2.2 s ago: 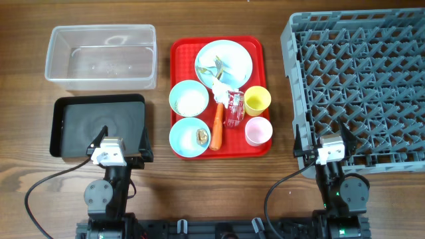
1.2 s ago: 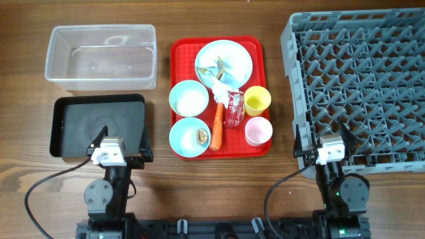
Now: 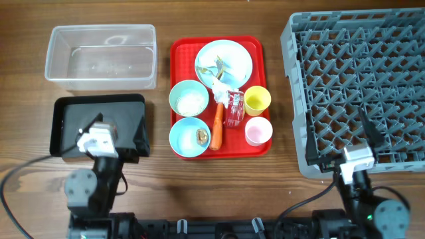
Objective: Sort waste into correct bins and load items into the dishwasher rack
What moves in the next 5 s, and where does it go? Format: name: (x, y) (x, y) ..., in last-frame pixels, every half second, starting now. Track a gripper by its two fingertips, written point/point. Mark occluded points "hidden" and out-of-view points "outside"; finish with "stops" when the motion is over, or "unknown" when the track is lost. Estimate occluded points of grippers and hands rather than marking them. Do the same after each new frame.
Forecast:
crumpled white napkin: (222, 92) (222, 92) (222, 92) (223, 92) (225, 90) (190, 73) (110, 62) (106, 73) stops
yellow wrapper: (214, 68) (214, 68) (214, 68) (219, 68) (225, 65) (227, 53) hidden (75, 60) stops
red wrapper: (234, 109) (234, 109) (234, 109) (234, 110) (233, 112) (233, 114) (230, 116) (230, 116) (230, 116) (229, 116) (226, 117)
robot's left gripper: (103, 114)/(142, 117) (115, 62)/(154, 70) (176, 47)/(205, 57) (208, 79)/(229, 88) (221, 83)/(221, 84) (181, 32)/(181, 32) (82, 51)/(105, 41) (175, 61)/(202, 65) (213, 92)/(234, 101) (222, 101)/(232, 105) (229, 103)/(229, 103)
robot's right gripper: (307, 120)/(356, 107) (302, 84)/(346, 61) (284, 84)/(318, 75) stops

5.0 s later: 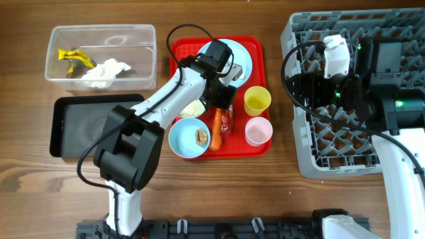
red wrapper: (226, 117) (220, 89) (114, 55) (112, 55) (117, 54) stops
carrot: (217, 127) (217, 127) (217, 127) (217, 127) (217, 127) (217, 127) (217, 127) (221, 121) (226, 113) (193, 96) (128, 122)
brown food scrap: (202, 137) (202, 137) (202, 137) (202, 137) (202, 137) (201, 138) (196, 142) stops
robot's left gripper: (229, 103)/(229, 103) (215, 70)/(215, 70) (98, 42)/(99, 42) (117, 48)/(139, 40) (193, 93)/(215, 98) (208, 121)/(228, 129) (208, 127)/(225, 133) (211, 128)/(222, 132) (225, 118)/(228, 119) (198, 95)/(201, 95) (95, 119)/(99, 117)

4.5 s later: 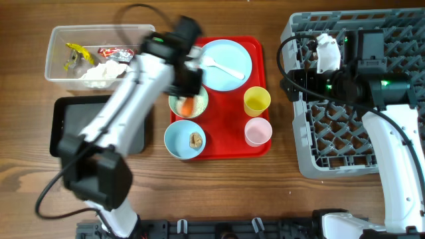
carrot: (190, 94) (124, 124) (91, 139) stops
blue bowl: (185, 139) (185, 139) (185, 139) (185, 139) (185, 139) (187, 138) (173, 131) (138, 118) (112, 110) (109, 110) (120, 96)
brown food scrap: (195, 140) (195, 140) (195, 140) (195, 140) (196, 140) (198, 139) (180, 133) (139, 122) (110, 113) hidden (107, 122)
green bowl: (189, 99) (189, 99) (189, 99) (189, 99) (189, 99) (189, 99) (188, 97) (188, 93) stops
white rice: (191, 104) (191, 104) (191, 104) (191, 104) hidden hidden hidden hidden (190, 94) stops
robot's left gripper: (189, 93)/(192, 93) (93, 122)/(97, 119) (93, 145)/(101, 133) (104, 98)/(125, 85) (208, 134)/(224, 141) (201, 134)/(211, 138) (204, 136)/(205, 137) (189, 119)/(189, 119) (120, 95)/(120, 95) (113, 102)/(113, 102) (110, 91)/(110, 91)

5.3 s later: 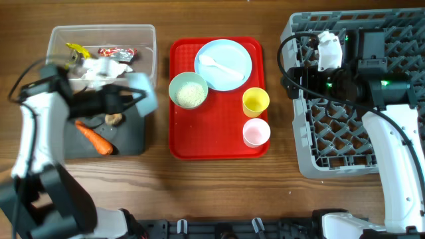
blue bowl: (142, 94) (193, 124) (196, 129) stops
green bowl: (188, 90) (188, 90) (188, 90) (188, 90) (188, 90) (188, 90) (187, 87) (186, 82) (184, 79) (152, 88) (118, 106)
white rice: (190, 94) hidden (190, 94) (190, 94) (190, 94) (190, 94) (189, 91) (188, 87) (186, 85) (153, 94) hidden
robot's left gripper: (145, 93)/(145, 93) (210, 127)/(210, 127) (208, 139)/(215, 143) (213, 105)/(232, 114) (194, 83)/(209, 88) (200, 91)/(209, 93) (204, 98)/(206, 98) (205, 92)/(205, 92) (206, 83)/(206, 83) (188, 84)/(189, 84) (117, 90)/(117, 90)

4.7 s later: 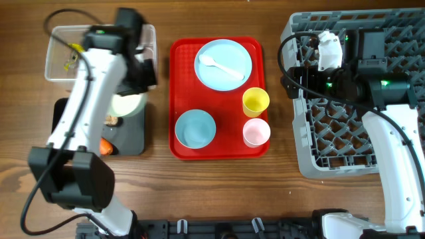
green bowl: (126, 97) (111, 114) (96, 112) (87, 103) (81, 98) (78, 94) (78, 92) (103, 79) (170, 73) (187, 86) (188, 90)
white rice: (126, 102) hidden (101, 126) (96, 125) stops
robot's left gripper: (143, 90)/(143, 90) (116, 101)/(116, 101) (95, 103)/(95, 103) (86, 95)/(86, 95) (77, 92)/(77, 92) (70, 86)/(70, 86) (68, 84)/(68, 84) (85, 79)/(85, 79) (197, 67)/(197, 67) (206, 89)/(207, 89) (198, 91)/(212, 94)

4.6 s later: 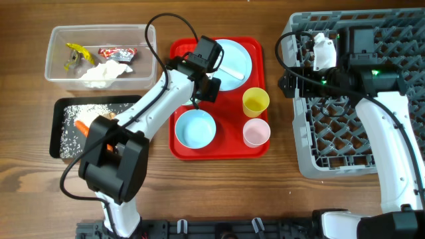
green bowl: (187, 89) (188, 90) (189, 91) (190, 92) (190, 92) (191, 90) hidden (339, 22) (336, 25) (333, 29) (332, 31)
robot's left gripper: (205, 91)/(206, 91) (187, 90)/(205, 93) (79, 63)/(113, 48) (74, 64)/(109, 48) stops
robot's right gripper: (279, 83)/(311, 82) (278, 82)/(309, 80) (220, 71)/(250, 65) (202, 86)/(223, 85) (208, 93)/(211, 93) (219, 80)/(219, 80) (343, 13)/(343, 13) (346, 16)/(346, 16) (336, 21)/(336, 21) (347, 17)/(348, 16) (336, 23)/(336, 23)

